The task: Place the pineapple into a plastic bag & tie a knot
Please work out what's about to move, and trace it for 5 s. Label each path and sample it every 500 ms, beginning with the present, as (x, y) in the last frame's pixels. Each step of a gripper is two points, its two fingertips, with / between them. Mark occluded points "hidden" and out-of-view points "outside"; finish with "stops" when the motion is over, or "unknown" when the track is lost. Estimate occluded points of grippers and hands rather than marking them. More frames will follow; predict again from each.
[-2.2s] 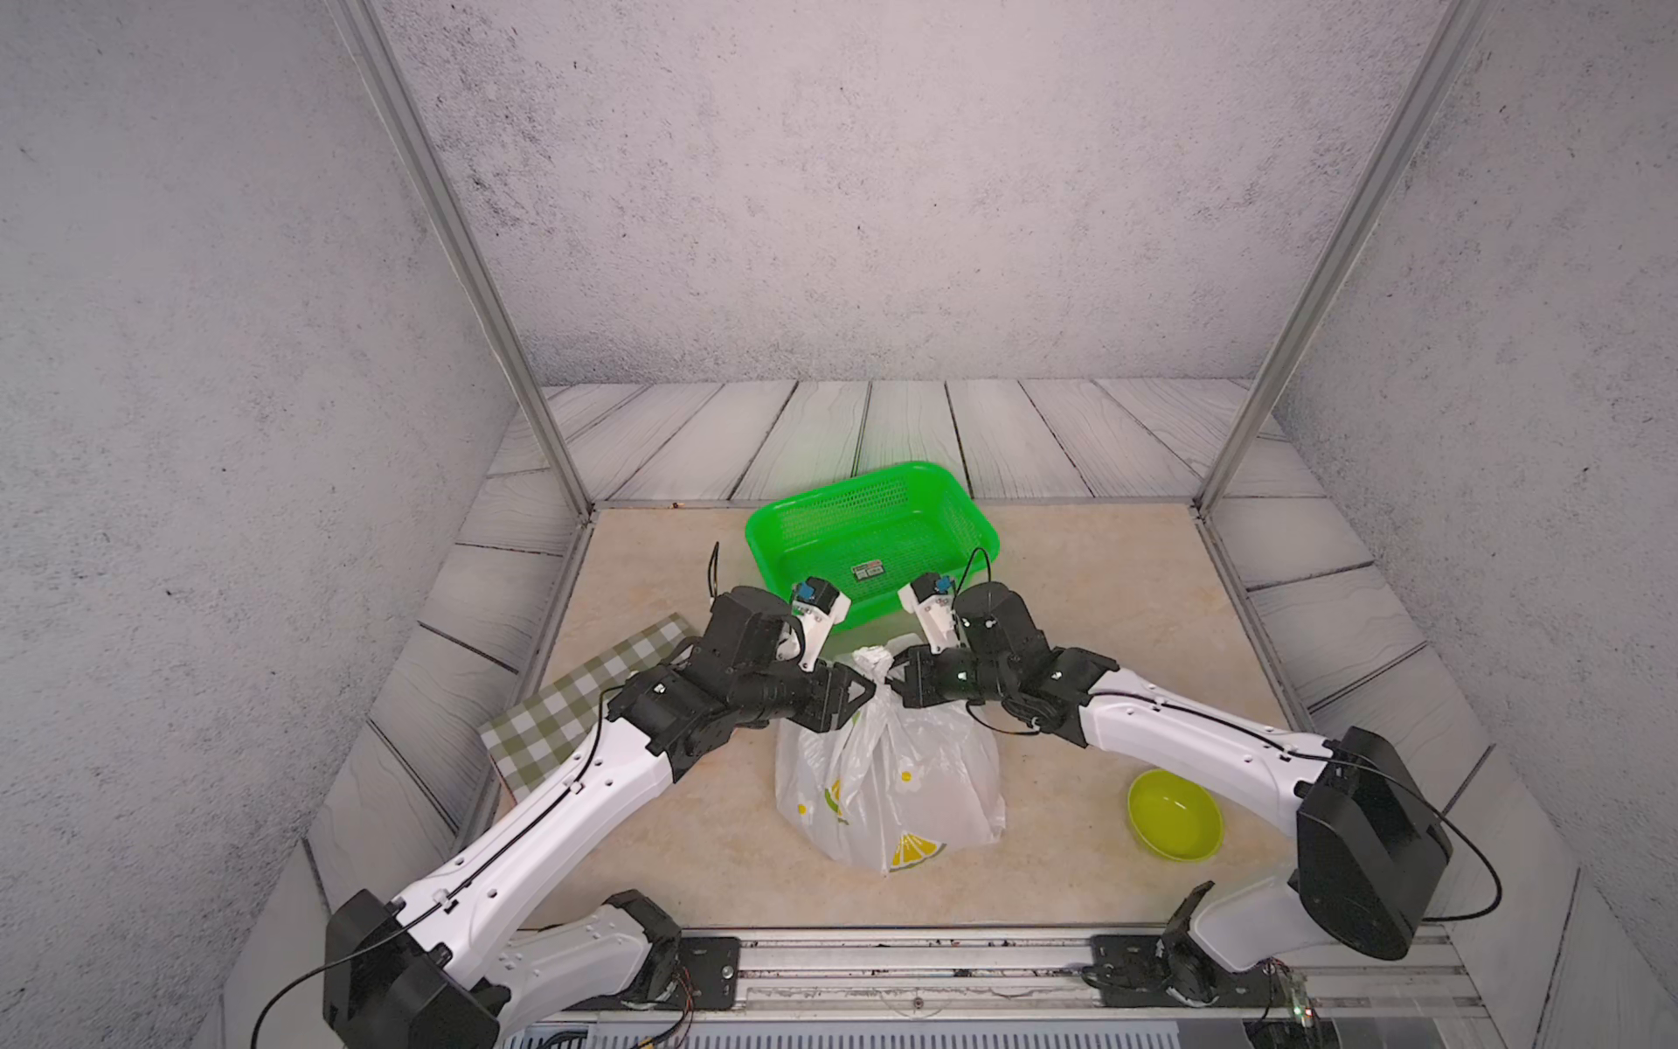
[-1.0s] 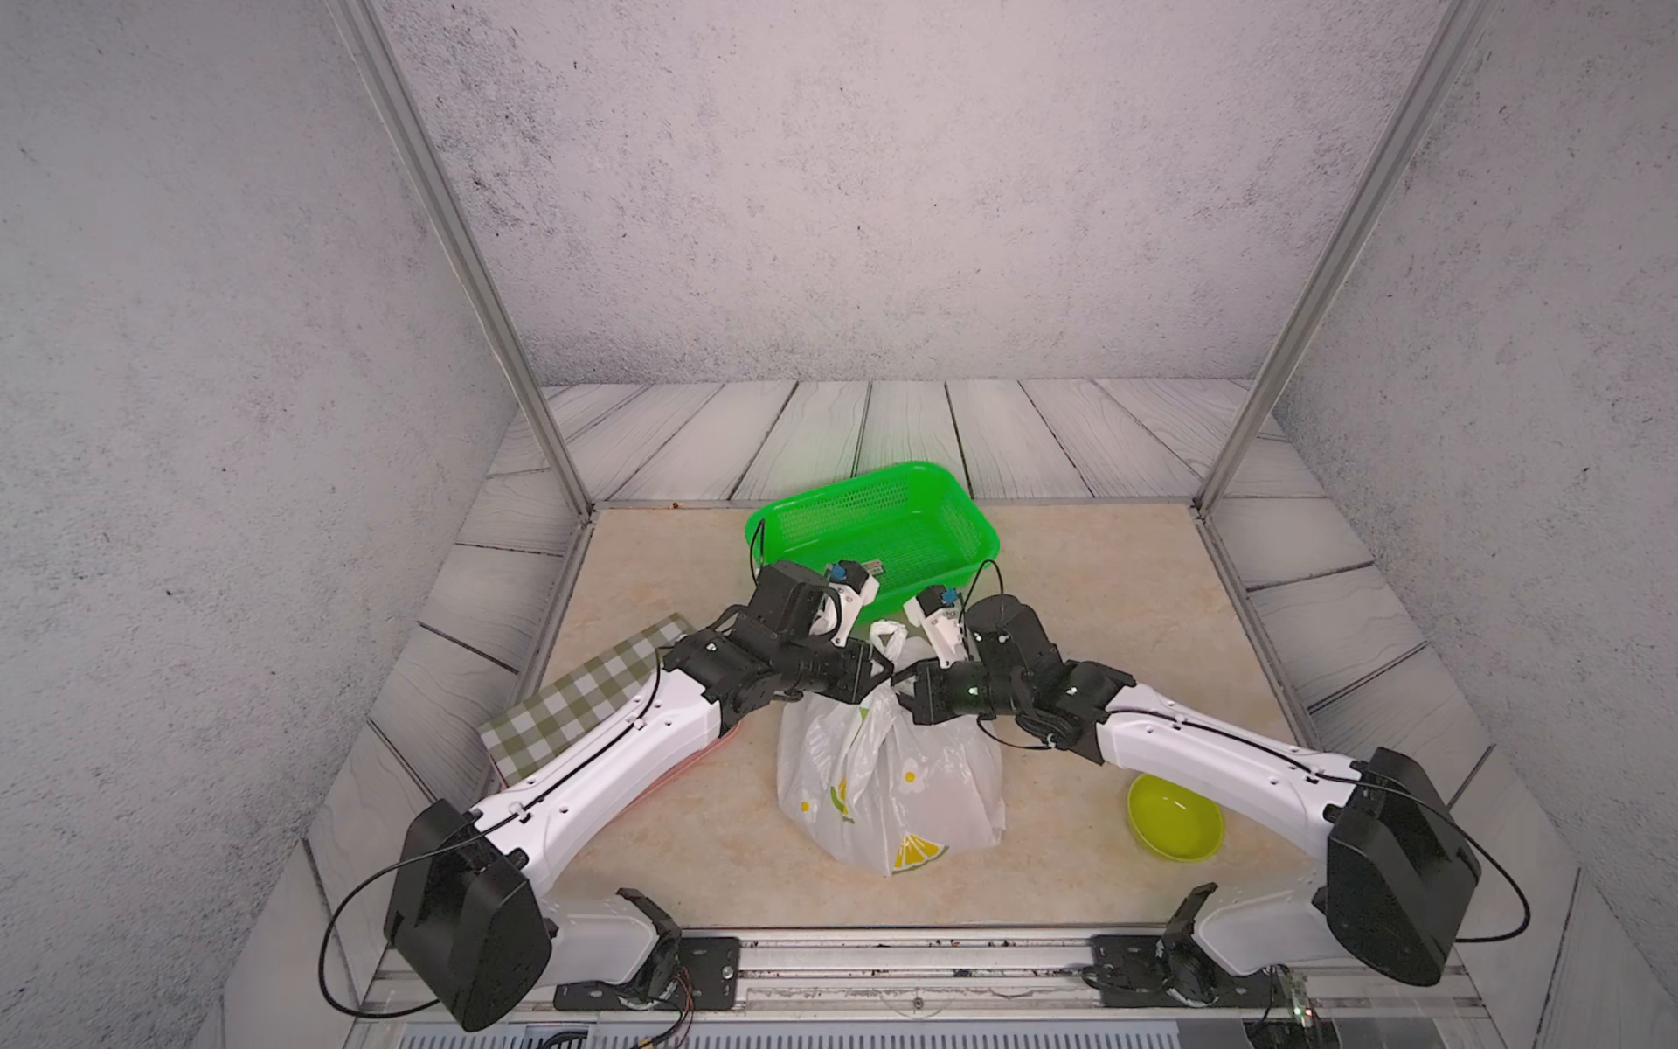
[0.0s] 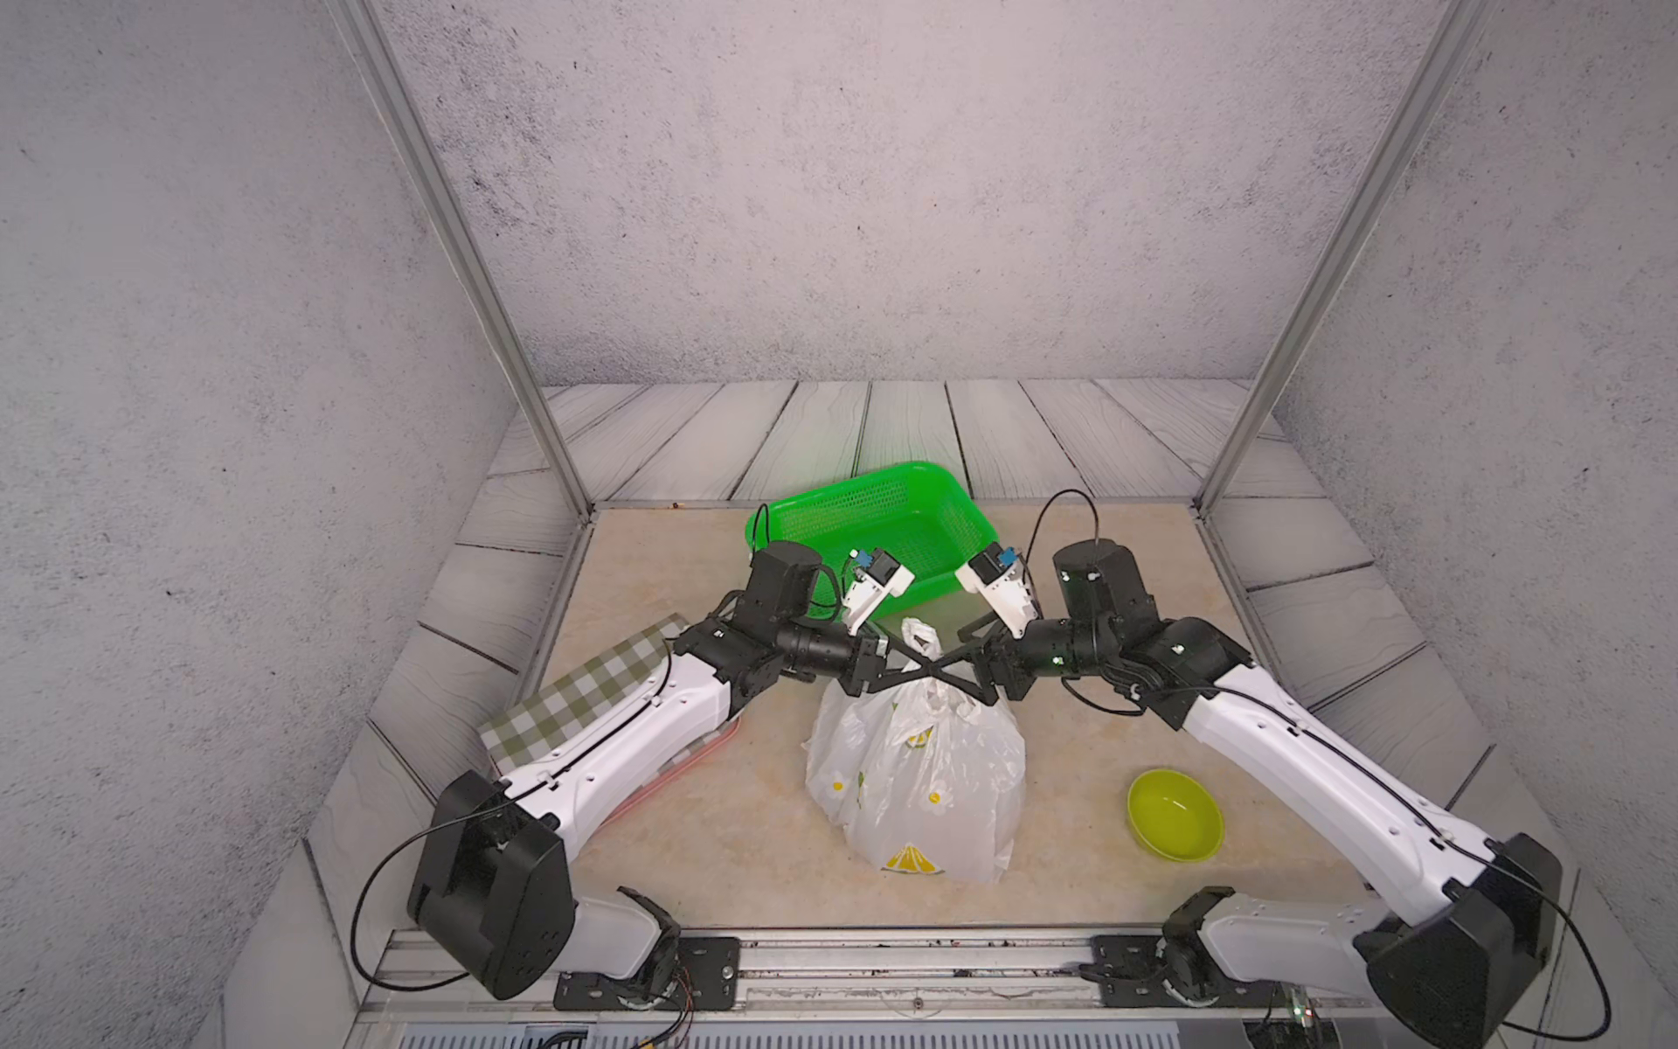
white plastic bag with lemon print: (915, 761) (915, 766) (915, 776) (918, 775) (923, 767) (920, 759) (909, 743) (900, 732) stops
robot's left gripper: (932, 667)/(932, 668) (927, 667)/(927, 667) (924, 666)/(924, 666) (909, 687)/(921, 695) (912, 694)/(912, 694) (912, 704)/(912, 704) (940, 708)/(940, 708) (932, 704)/(932, 704) (852, 708)/(870, 717) (847, 664)/(866, 665) (882, 682)/(887, 681)
robot's right gripper: (931, 669)/(959, 638) (919, 690)/(930, 670) (918, 697)/(922, 691) (949, 678)/(950, 677) (963, 670)/(964, 670) (952, 657)/(952, 657) (905, 634)/(906, 634) (880, 627)/(881, 628) stops

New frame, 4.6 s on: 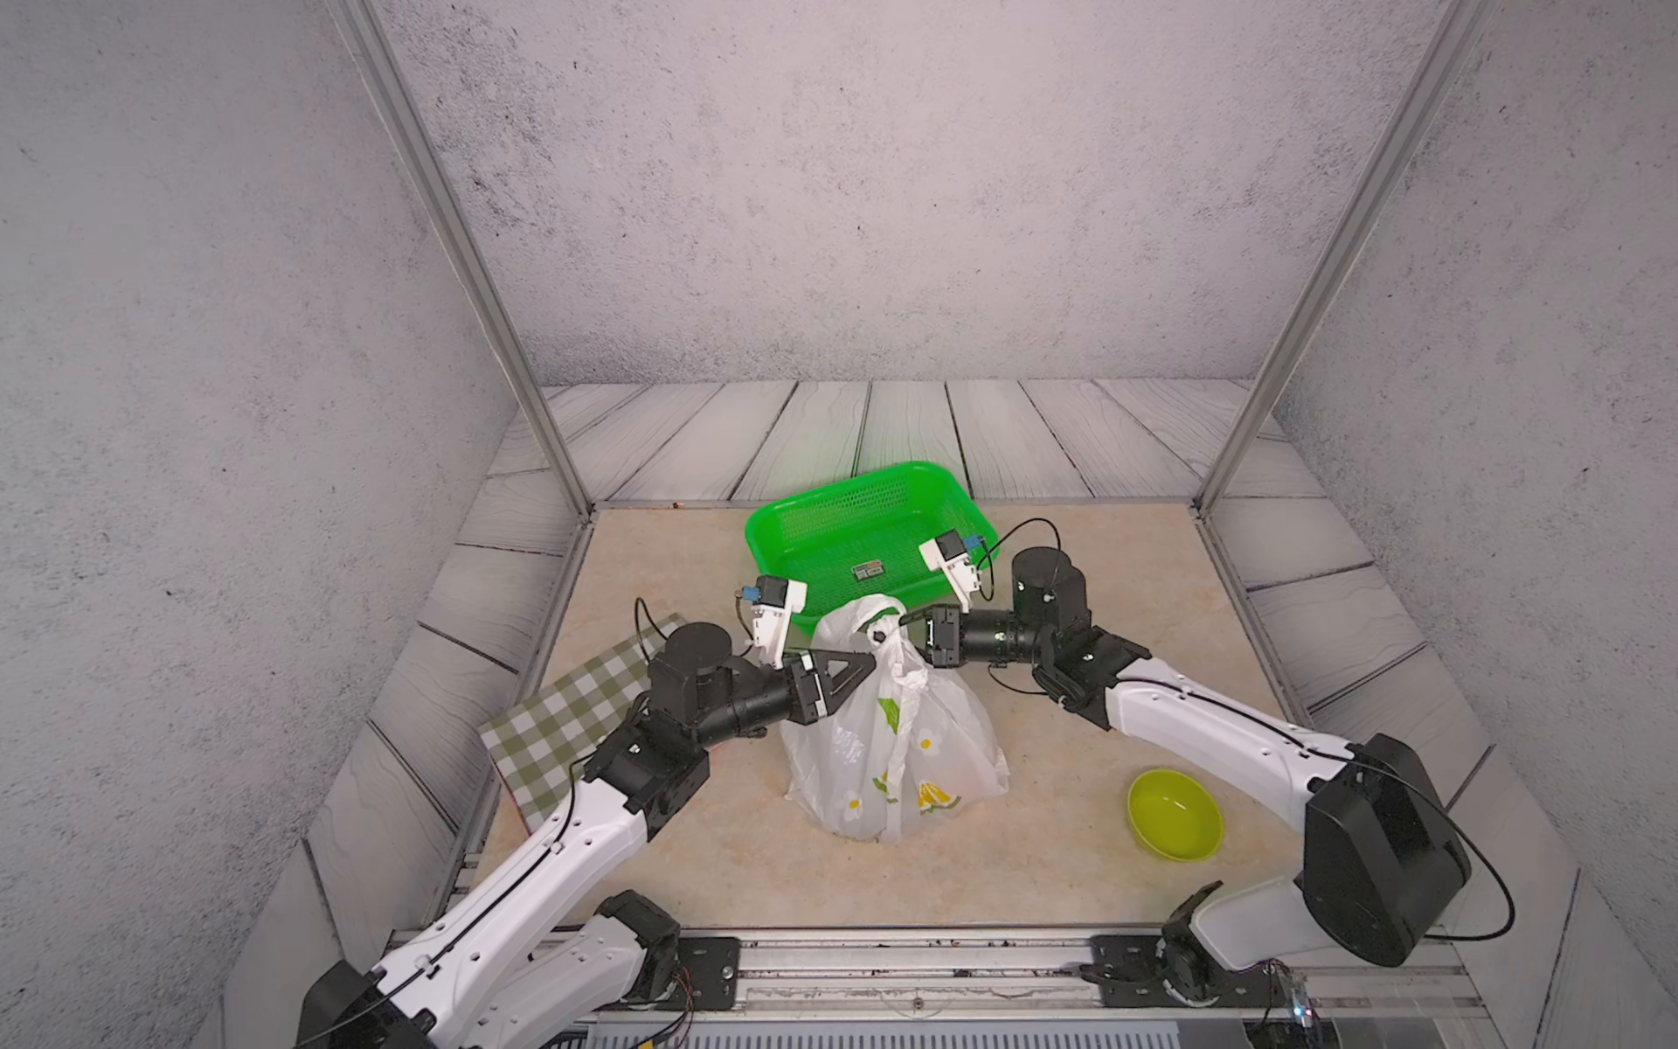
robot's left gripper: (861, 660)/(874, 661) (885, 681)/(891, 680) (852, 663)/(863, 664) (862, 651)/(879, 650) (878, 638)/(882, 637) (875, 640)/(876, 640) (855, 642)/(855, 642) (849, 642)/(850, 642) (849, 644)/(850, 644) (845, 646)/(845, 646) (813, 652)/(813, 652)
robot's right gripper: (875, 634)/(875, 634) (873, 632)/(874, 632) (873, 634)/(873, 634) (873, 634)/(873, 634) (875, 634)/(875, 634) (881, 642)/(887, 641) (901, 658)/(918, 651) (908, 668)/(931, 662) (879, 679)/(897, 675) (882, 697)/(883, 697) (901, 725)/(901, 725)

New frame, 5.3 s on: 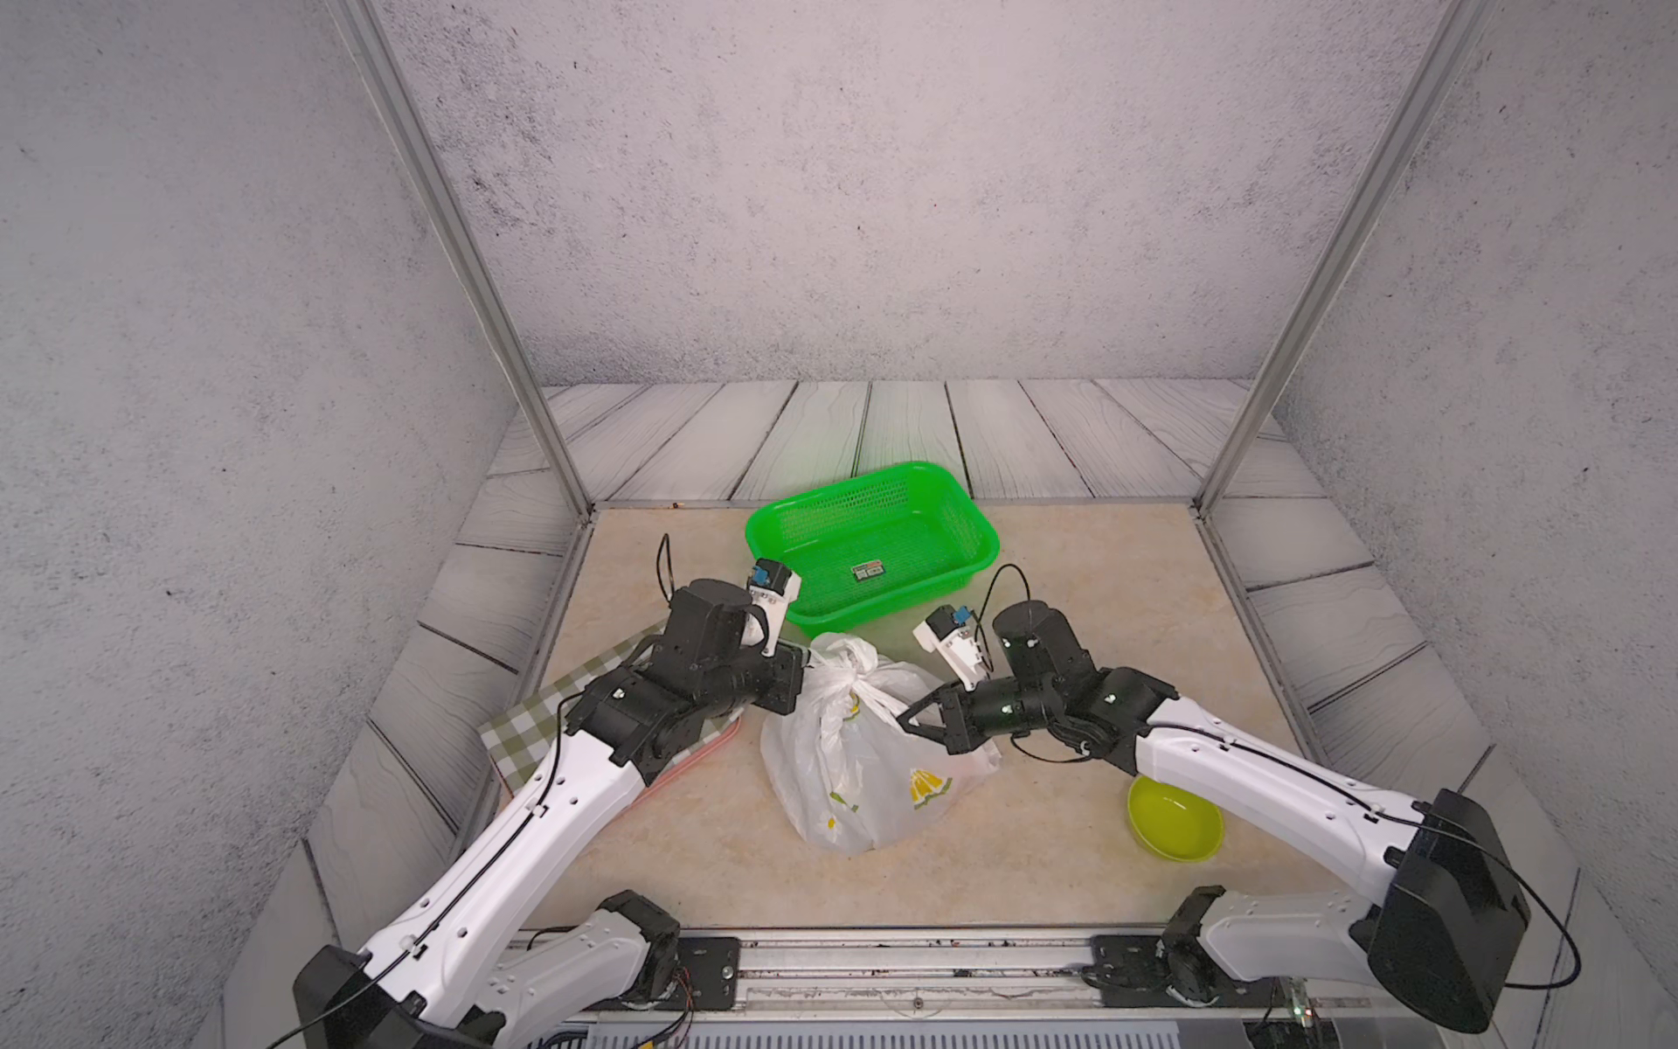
white plastic bag with lemon print: (868, 745) (868, 745) (862, 743) (854, 733) (842, 723) (820, 706) stops
robot's left gripper: (803, 653)/(804, 653) (779, 628)/(780, 628) (766, 609)/(766, 609) (745, 600)/(746, 600) (693, 583)/(731, 585) (651, 545)/(732, 538) (664, 561)/(739, 555) (612, 660)/(682, 647) (632, 667)/(698, 659) (630, 650)/(695, 642) (632, 652)/(696, 644)
robot's right gripper: (901, 725)/(902, 725) (907, 735)/(907, 735) (911, 744)/(912, 744) (909, 746)/(910, 746) (925, 778)/(959, 767) (978, 632)/(1045, 610) (1050, 556)/(1131, 543) (1144, 630)/(1219, 640) (1117, 641)/(1185, 650) (1095, 637)/(1161, 642) (1098, 636)/(1165, 642)

